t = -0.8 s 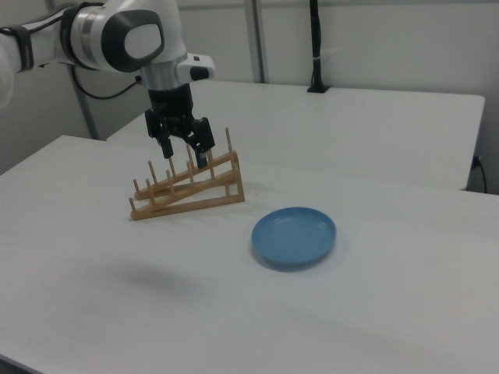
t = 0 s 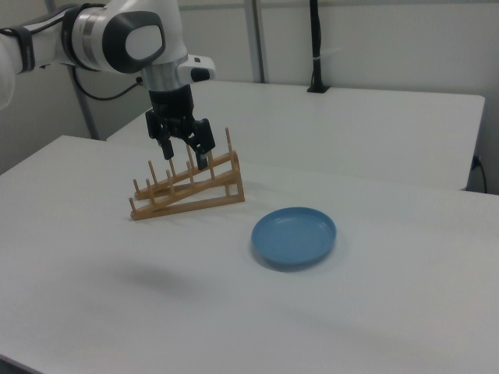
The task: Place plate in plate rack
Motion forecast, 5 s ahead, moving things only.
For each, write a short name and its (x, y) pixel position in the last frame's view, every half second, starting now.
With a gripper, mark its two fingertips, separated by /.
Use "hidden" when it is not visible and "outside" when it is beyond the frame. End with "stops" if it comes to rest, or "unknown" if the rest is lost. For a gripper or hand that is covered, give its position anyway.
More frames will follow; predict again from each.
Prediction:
blue plate: (294, 237) (294, 237) (294, 237) (294, 237) (295, 238) (296, 221) (298, 189) (300, 157) (269, 115) (239, 87) (225, 106)
gripper: (203, 167)/(172, 158) (214, 167)/(183, 156) (275, 195)/(247, 181) (331, 245)/(301, 232) (335, 265)/(313, 255) (329, 259)/(320, 255) (330, 236)/(328, 235) (339, 156)/(337, 155) (297, 61)/(295, 62) (255, 53)/(253, 55) (234, 72)/(232, 74)

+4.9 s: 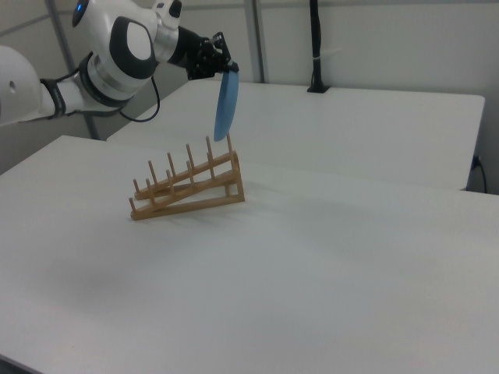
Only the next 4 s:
blue plate: (226, 104) (222, 116) (218, 128) (215, 136) (214, 141) (213, 145) stops
wooden plate rack: (192, 182) (197, 182) (201, 182) stops
gripper: (236, 69)/(234, 70) (228, 87)/(226, 89) (227, 96)/(225, 98) (223, 92)/(213, 103) (210, 86)/(187, 97) (192, 118)/(172, 106) (187, 147)/(166, 133) (199, 154)/(174, 141) (196, 156)/(171, 143)

